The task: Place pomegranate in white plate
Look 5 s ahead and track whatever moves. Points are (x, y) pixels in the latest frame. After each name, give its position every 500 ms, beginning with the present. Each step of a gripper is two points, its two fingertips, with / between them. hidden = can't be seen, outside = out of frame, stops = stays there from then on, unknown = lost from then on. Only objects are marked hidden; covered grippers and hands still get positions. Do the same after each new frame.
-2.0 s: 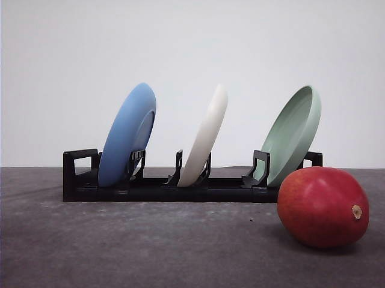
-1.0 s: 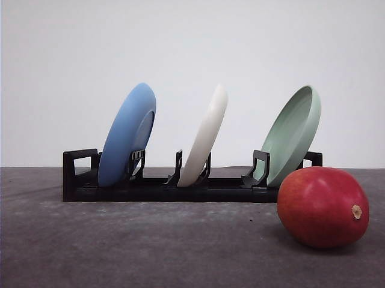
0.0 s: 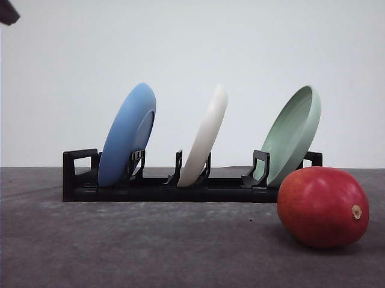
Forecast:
white plate: (203, 136) (203, 136) (203, 136) (203, 136) (203, 136) (203, 135) (200, 133) (189, 98) (168, 60) (118, 65) (131, 144)
robot's left gripper: (21, 21)/(21, 21) outside (135, 25)/(150, 15) (194, 78)/(214, 76) (212, 116)/(232, 117) (223, 133)/(230, 134) (225, 129)/(226, 129) (219, 81)/(220, 80) (187, 11)/(188, 11) (144, 27)/(145, 27) (146, 143)/(146, 143)

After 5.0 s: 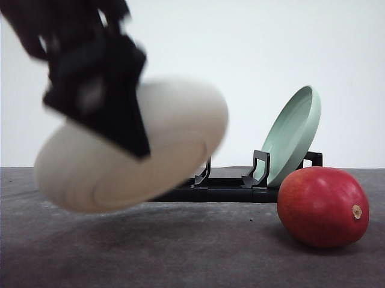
white plate: (131, 144) (149, 196) (157, 215) (163, 235) stops
red pomegranate: (323, 207) (323, 207) (323, 207) (323, 207) (323, 207) (323, 207) (323, 207) (323, 207) (323, 207) (323, 207) (317, 201)
robot's left gripper: (146, 143)/(146, 143) (151, 226)/(150, 228) (172, 230)/(170, 245) (191, 207)/(192, 249) (164, 124)/(180, 119) (68, 69)/(88, 60) (6, 64)/(30, 58) (2, 70)/(27, 63) (1, 72)/(26, 66) (0, 73)/(25, 66) (1, 77)/(26, 71)
robot's right gripper: outside outside outside outside outside outside (384, 30)/outside (351, 45)/(376, 66) (282, 113)/(327, 132) (277, 176)/(329, 188) (282, 223)/(328, 229)

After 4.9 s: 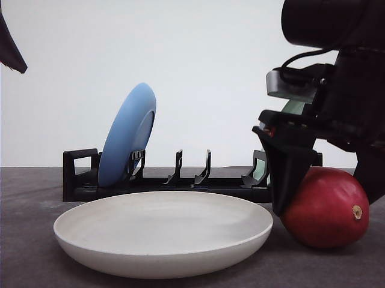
red pomegranate: (323, 207) (276, 160) (215, 144) (179, 191) (171, 200) stops
robot's left gripper: (1, 77)/(26, 71) outside/(24, 75) outside/(24, 75) outside/(24, 75) outside/(24, 75) outside/(24, 75) outside/(24, 75) (10, 79)/(12, 78) (11, 78)/(12, 77) outside outside
robot's right gripper: (279, 220)/(329, 227) (289, 204)/(333, 209) (160, 144)/(197, 158) (135, 200)/(175, 208) (123, 207)/(179, 216) (146, 97)/(185, 115) (284, 113)/(317, 128) (349, 132)/(350, 132) (346, 126)/(347, 126) stops

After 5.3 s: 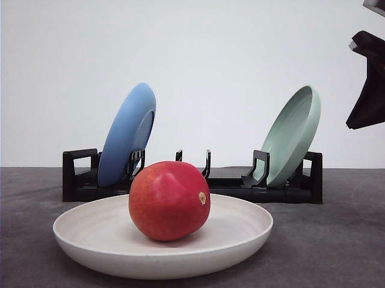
robot's right gripper: (346, 126)/(347, 127) (346, 126)/(347, 126) (346, 126)/(347, 126) (383, 116)/(384, 116) outside outside stops

